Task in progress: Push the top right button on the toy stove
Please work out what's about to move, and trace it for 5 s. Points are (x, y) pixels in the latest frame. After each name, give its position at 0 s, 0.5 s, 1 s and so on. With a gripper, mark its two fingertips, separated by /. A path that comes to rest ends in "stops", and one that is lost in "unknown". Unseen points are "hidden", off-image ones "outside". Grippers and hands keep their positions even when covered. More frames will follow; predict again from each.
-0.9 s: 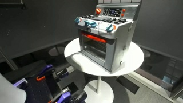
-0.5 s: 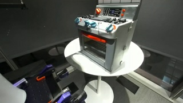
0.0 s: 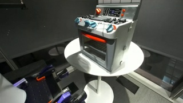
black robot gripper: outside outside outside (106, 6)/(118, 2) (115, 8)/(128, 5) (118, 9)/(131, 6) (121, 10)/(134, 7) (122, 10)/(135, 7) (122, 10)/(135, 8) (116, 9)/(128, 8) (106, 8)/(117, 7)

